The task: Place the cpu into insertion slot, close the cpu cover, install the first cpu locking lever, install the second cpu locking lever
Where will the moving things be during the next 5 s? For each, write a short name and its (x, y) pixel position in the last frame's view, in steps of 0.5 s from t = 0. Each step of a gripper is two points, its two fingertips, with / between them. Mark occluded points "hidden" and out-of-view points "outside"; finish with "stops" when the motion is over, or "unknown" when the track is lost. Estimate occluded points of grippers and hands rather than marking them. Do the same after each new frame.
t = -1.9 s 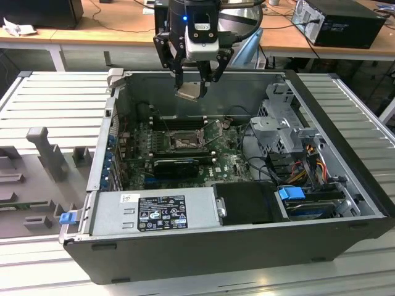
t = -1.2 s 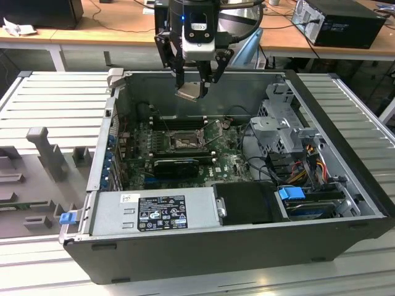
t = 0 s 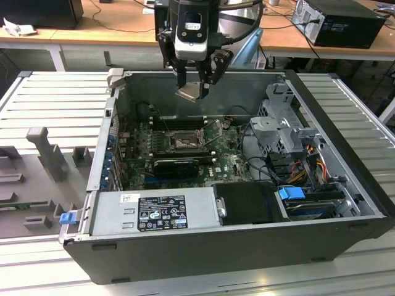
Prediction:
gripper: (202, 97)/(183, 88) (202, 97)/(184, 88) (202, 97)/(185, 88) (202, 98)/(186, 88) (202, 98)/(187, 88) (202, 99)/(188, 88) (202, 99)/(189, 88) (201, 100)/(189, 88) (201, 100)/(191, 88) stops

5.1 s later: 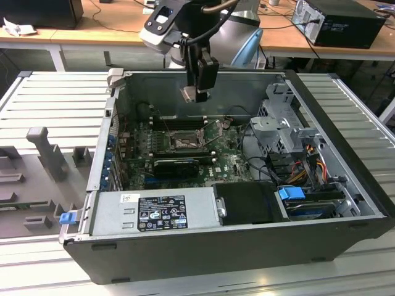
square silver CPU: (195, 93) (195, 94) (196, 96) (196, 99) (195, 103) (194, 106) (194, 110) (193, 113) (193, 116) (193, 119) (192, 121)
gripper: (200, 101)/(193, 88) (199, 102)/(195, 89) (199, 104)/(196, 91) (197, 107)/(195, 94) (196, 111)/(195, 97) (196, 115)/(195, 101) (195, 118)/(195, 105) (195, 123)/(194, 110) (195, 125)/(193, 112) (194, 127)/(193, 114) (194, 129)/(193, 116)

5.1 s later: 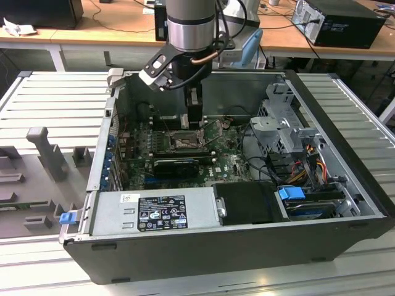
square silver CPU: (192, 121) (192, 124) (191, 127) (190, 130) (189, 133) (188, 135) (187, 136) stops
gripper: (194, 129)/(192, 116) (194, 131)/(192, 118) (192, 136)/(190, 123) (190, 139)/(188, 126) (190, 141)/(188, 128) (189, 143)/(188, 130) (188, 143)/(186, 130) (188, 145)/(186, 132) stops

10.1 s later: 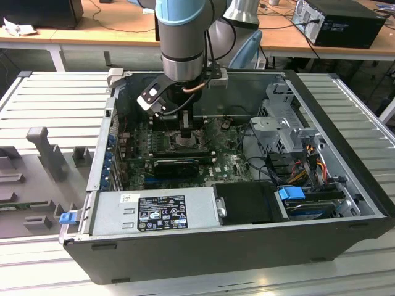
gripper: (186, 137)/(186, 137) (187, 136)/(187, 136) (187, 135)/(187, 135) (192, 135)/(192, 135) (192, 131)/(192, 131) (193, 125)/(193, 125) (193, 122)/(193, 122) (200, 122)/(200, 122) (202, 123)/(202, 123) (207, 123)/(207, 123) (211, 123)/(211, 123)

